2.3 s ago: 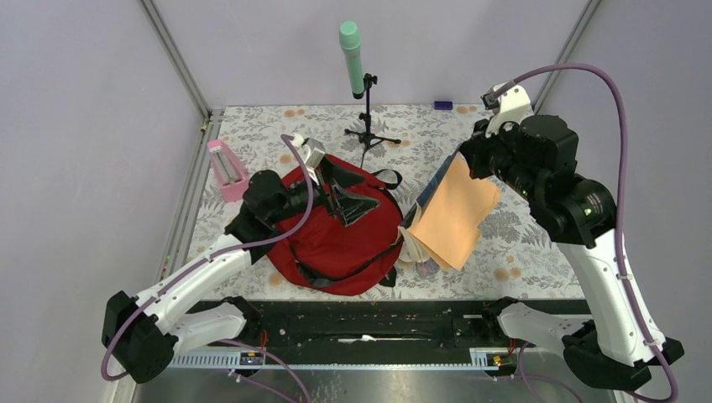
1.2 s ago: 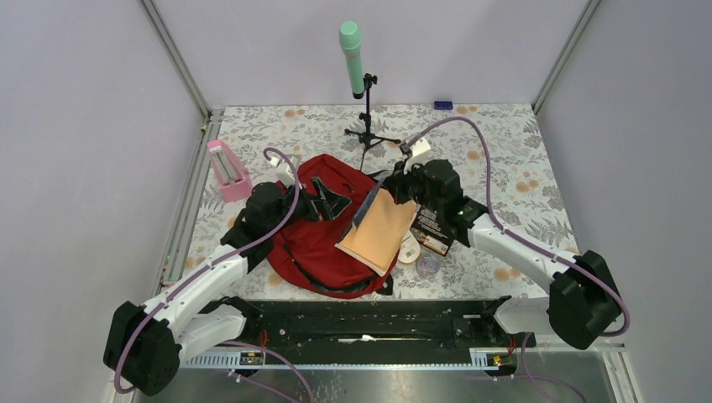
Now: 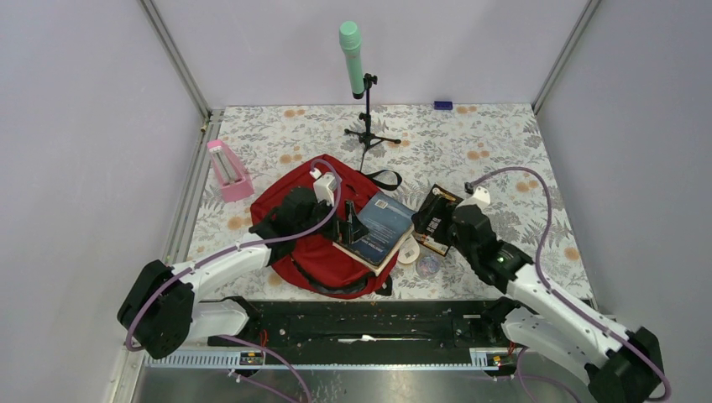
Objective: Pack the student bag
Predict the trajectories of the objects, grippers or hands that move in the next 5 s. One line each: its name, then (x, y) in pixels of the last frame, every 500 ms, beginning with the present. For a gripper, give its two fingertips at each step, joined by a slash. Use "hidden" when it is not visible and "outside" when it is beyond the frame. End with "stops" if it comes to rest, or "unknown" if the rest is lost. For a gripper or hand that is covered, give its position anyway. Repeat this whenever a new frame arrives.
blue paperback book: (376, 233) (376, 233) (376, 233) (372, 232) (368, 227) (370, 212) (369, 217) (370, 222) (367, 228) (361, 233) (397, 224)
robot's left gripper: (347, 224)/(369, 230) (344, 223)/(367, 229) (345, 225)/(366, 231) (345, 226)/(365, 231) (343, 219)/(366, 226) (328, 192)/(349, 199) (335, 188)/(350, 199) (354, 203)/(355, 204) (350, 213)/(350, 215) (345, 219)/(345, 222) (342, 199)/(345, 222)
robot's right gripper: (413, 216)/(438, 225) (399, 220)/(417, 235) (400, 216)/(417, 232) (400, 219)/(408, 227) (397, 209)/(400, 211) (394, 186)/(397, 187) (394, 187)/(395, 187) (390, 189)/(391, 188) (382, 204)/(393, 193) (368, 230)/(369, 214) (372, 229)/(372, 225)

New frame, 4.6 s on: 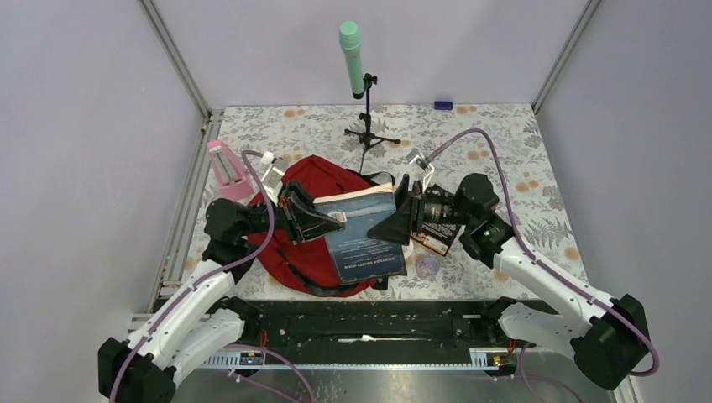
blue paperback book: (360, 234) (404, 222) (448, 211) (468, 206) (470, 207) (439, 212) (402, 230) (377, 239) (358, 247) (349, 235) (337, 218)
robot's left gripper: (345, 219)/(345, 222) (337, 193)/(345, 218) (356, 239)/(374, 261) (366, 248)/(387, 271) (363, 251)/(366, 254) (343, 197)/(343, 197) (322, 175)/(322, 175) (325, 177)/(325, 177) (317, 173)/(317, 173) (325, 180)/(326, 180) (331, 182)/(332, 182)
robot's right gripper: (367, 233)/(368, 218) (376, 221)/(377, 218) (446, 200)/(451, 201) (467, 203)/(473, 205) (467, 203)/(472, 205) (434, 205)/(438, 207) (394, 229)/(397, 232) (379, 224)/(381, 226) (356, 244)/(359, 245) (346, 226)/(349, 228) (334, 201)/(338, 203)

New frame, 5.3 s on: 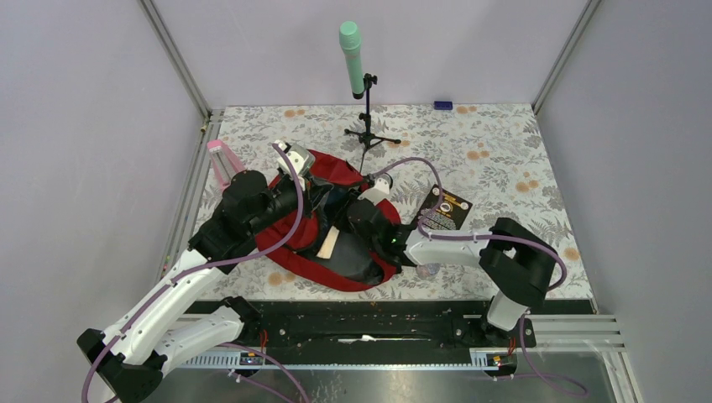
blue paperback book: (326, 218) (313, 214) (311, 212) stops
robot's left gripper: (333, 183)/(333, 183) (333, 183)/(333, 183) (332, 183)/(332, 183) (327, 179)/(327, 179) (319, 170)/(319, 170) (315, 168)/(316, 168) (317, 169)/(317, 169) stops
robot's right gripper: (326, 207)/(331, 209) (309, 205)/(316, 205) (303, 215)/(329, 209) (323, 217)/(351, 206) (395, 198)/(426, 196) (431, 203)/(461, 206) (413, 192)/(442, 191) (418, 202)/(445, 197) (422, 207)/(441, 203) (424, 205)/(441, 201) (428, 210)/(442, 207)

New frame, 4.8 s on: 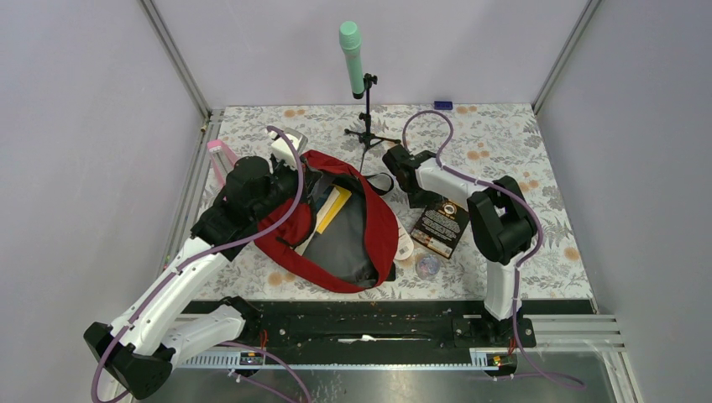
robot's left gripper: (321, 171)/(321, 171) (320, 173)/(320, 173) (320, 173)/(320, 173) (310, 166)/(330, 176) (334, 172)/(361, 189) (377, 194)/(401, 207) (409, 194)/(433, 202) (419, 207)/(442, 213) (423, 210)/(442, 213) (426, 210)/(435, 210) (434, 208)/(441, 208)
robot's right gripper: (426, 206)/(440, 203) (431, 212)/(438, 210) (431, 214)/(431, 214) (434, 214)/(434, 214) (429, 190)/(429, 190) (432, 184)/(434, 184) (477, 213)/(503, 232) (460, 219)/(481, 239) (447, 220)/(466, 238) (441, 221)/(461, 237) (440, 219)/(460, 235)

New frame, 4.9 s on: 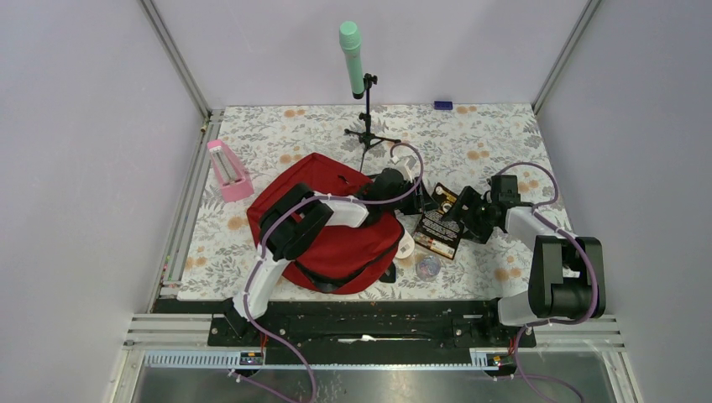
black paperback book: (443, 222) (444, 218) (444, 204) (425, 190) (402, 182) (395, 186) (398, 185) (423, 181) (465, 191) (475, 193) (473, 194)
robot's left gripper: (432, 208)/(440, 207) (441, 210)/(443, 210) (442, 199)/(444, 199) (425, 177)/(427, 177) (387, 174)/(388, 175) (384, 178)/(386, 179) (388, 177)/(389, 179) (370, 175)/(388, 193) (377, 229)/(396, 252) (378, 232)/(393, 249) (373, 232)/(376, 235)
robot's right gripper: (440, 219)/(460, 235) (440, 219)/(460, 234) (444, 204)/(466, 219) (451, 180)/(474, 189) (423, 183)/(435, 178) (401, 191)/(407, 180) (400, 186)/(402, 179) (418, 181)/(421, 180) (468, 191)/(473, 192) stops

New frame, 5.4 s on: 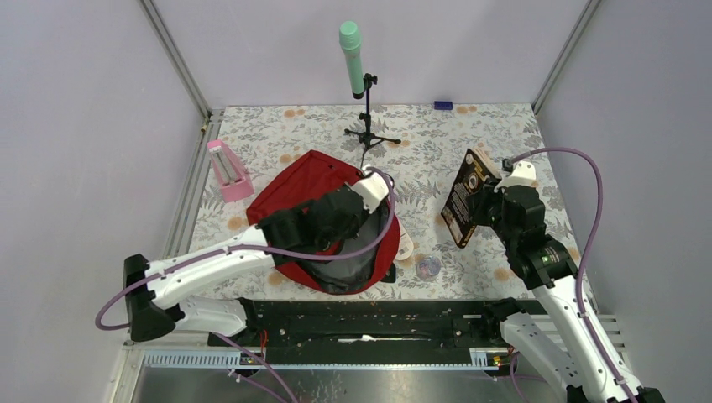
black paperback book: (471, 197) (414, 210) (364, 249) (353, 230) (342, 213) (326, 207) hidden hidden hidden hidden hidden
robot's left gripper: (363, 207)/(363, 207) (339, 177)/(339, 177) (335, 178)/(335, 178) (337, 182)/(337, 182) (338, 184)/(338, 184) (338, 181)/(338, 181) (339, 182)/(339, 182) (339, 182)/(339, 182) (337, 180)/(337, 180) (316, 166)/(346, 187) (265, 180)/(297, 183)
robot's right gripper: (468, 197)/(473, 197) (410, 209)/(413, 209) (364, 245)/(366, 246) (357, 222)/(360, 224) (340, 205)/(343, 208) (320, 198)/(324, 200) (310, 191)/(315, 192) (314, 195)/(334, 198) (341, 202)/(364, 203) (402, 201)/(430, 199) (361, 202)/(387, 186)

